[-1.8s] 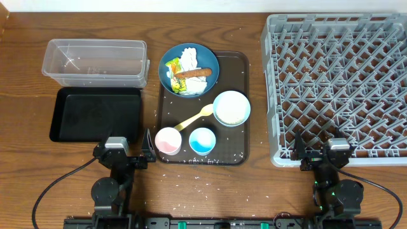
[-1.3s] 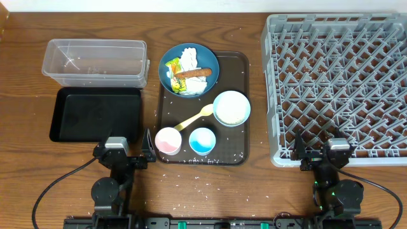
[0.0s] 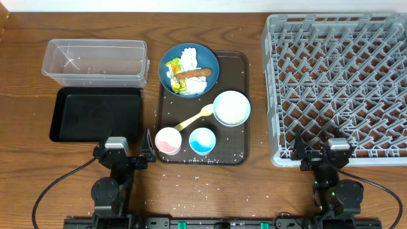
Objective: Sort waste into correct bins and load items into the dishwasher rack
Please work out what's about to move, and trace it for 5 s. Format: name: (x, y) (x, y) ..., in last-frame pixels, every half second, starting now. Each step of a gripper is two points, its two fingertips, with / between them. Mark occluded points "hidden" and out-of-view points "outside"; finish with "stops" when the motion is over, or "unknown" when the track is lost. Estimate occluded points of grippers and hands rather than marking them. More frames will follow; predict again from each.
yellow-green wrapper: (176, 75) (176, 75) (176, 75) (176, 75) (176, 75) (176, 75) (176, 74) (177, 71) (177, 70) (177, 65) hidden
left gripper: (109, 130)/(148, 128) (109, 130)/(148, 128) (108, 123)/(149, 124) (121, 73)/(162, 72) (170, 65)/(205, 70) (181, 65)/(209, 74) (184, 67)/(209, 76) (185, 68)/(208, 76) (187, 69)/(204, 76) (191, 71)/(202, 76) (188, 65)/(204, 72)
right gripper: (298, 132)/(337, 130) (298, 132)/(337, 130) (305, 125)/(349, 118) (304, 107)/(343, 102) (293, 130)/(287, 102) (292, 134)/(285, 107) (290, 135)/(283, 109) (289, 136)/(281, 111) stops

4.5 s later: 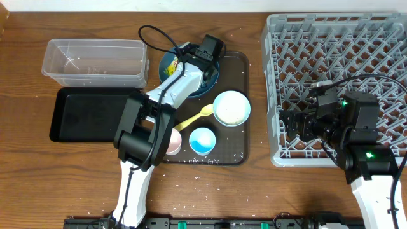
small crumpled white napkin: hidden hidden (198, 62) hidden hidden hidden (205, 66) (206, 70) stops
left gripper: (191, 71)/(202, 76) (188, 65)/(204, 72) (186, 59)/(207, 67) (184, 67)/(210, 78) (191, 72)/(204, 78) (192, 68)/(203, 73) (186, 64)/(202, 71) (177, 62)/(202, 70) (177, 65)/(200, 74) (181, 71)/(197, 77) (184, 74)/(194, 77)

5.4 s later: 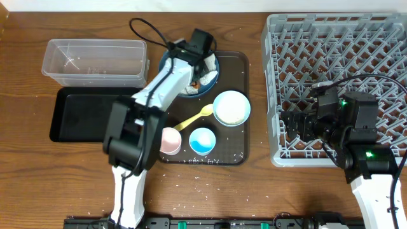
orange carrot: (188, 74) (149, 77) (129, 91) (123, 114) (118, 130) stops
large crumpled white napkin: (182, 81) (182, 81) (182, 81) (182, 81) (182, 81) (182, 81) (182, 81) (182, 81) (175, 69) (166, 54) (141, 56)
left gripper: (184, 72)/(193, 74) (145, 75)/(154, 75) (125, 90)/(134, 89) (118, 114)/(127, 112) (111, 127)/(125, 124) (126, 88)/(151, 89) (147, 69)/(173, 73) (166, 70)/(189, 75) (164, 60)/(180, 63) (155, 47)/(163, 49) (128, 49)/(133, 50)

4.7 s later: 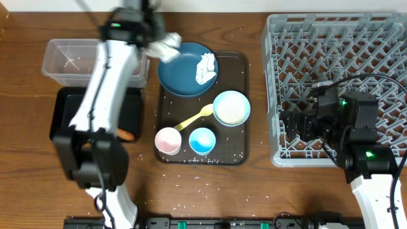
large crumpled white napkin: (163, 48) (127, 61) (121, 70) stops
small crumpled white napkin: (205, 69) (205, 69) (205, 69) (205, 69) (205, 69) (199, 65) (167, 50) (124, 62) (122, 66) hidden (114, 64)
left gripper: (151, 41)/(156, 43) (112, 54)/(118, 54) (100, 48)/(124, 46) (163, 60)/(189, 62) (188, 68)/(205, 71) (192, 67)/(200, 69) (160, 49)/(166, 50) (111, 59)/(121, 59) (104, 65)/(131, 63) (120, 71)/(157, 69) (165, 89)/(198, 94)
right gripper: (289, 137)/(281, 112) (289, 137)/(281, 112) (289, 137)/(281, 112) (289, 137)/(281, 112) (288, 138)/(281, 112) (288, 138)/(280, 113) (288, 138)/(280, 112) (286, 136)/(279, 111) (285, 129)/(278, 104) (283, 119)/(276, 94) (279, 124)/(270, 98)

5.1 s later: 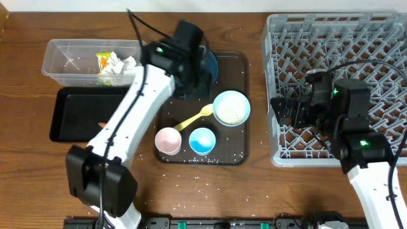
light blue bowl: (231, 108) hidden hidden hidden hidden hidden (155, 76) (119, 92) (102, 99) (96, 94) (97, 92)
left gripper: (174, 92)/(206, 97) (214, 107)/(236, 121) (231, 115)/(246, 129) (233, 118)/(242, 127) (224, 113)/(230, 118) (198, 96)/(203, 100) (168, 82)/(173, 86) (123, 85)/(128, 84) (99, 89)/(103, 84) (87, 86)/(91, 81) (85, 83)/(88, 78)
right gripper: (280, 124)/(272, 99) (289, 122)/(283, 97) (293, 122)/(287, 98) (293, 123)/(287, 99) stops

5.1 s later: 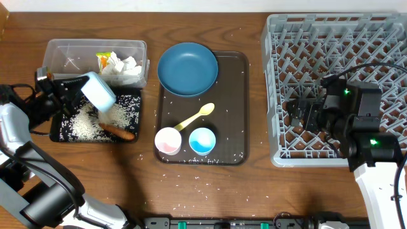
light blue bowl: (98, 92) (100, 94) (108, 92) (128, 88) (211, 89) hidden hidden (227, 104) stops
left gripper: (85, 83)/(88, 77) (86, 84)/(90, 78) (95, 82)/(100, 77) (118, 80)/(123, 74) (212, 99)/(218, 102) (231, 117)/(237, 122) (188, 100)/(209, 103) (145, 82)/(181, 85) (142, 85)/(177, 88) stops
right gripper: (293, 125)/(287, 102) (293, 125)/(287, 102) (293, 125)/(287, 102) (293, 125)/(287, 102) (293, 125)/(287, 102) (293, 125)/(287, 102) (267, 118)/(262, 97) (242, 111)/(237, 92) (238, 114)/(237, 94) stops

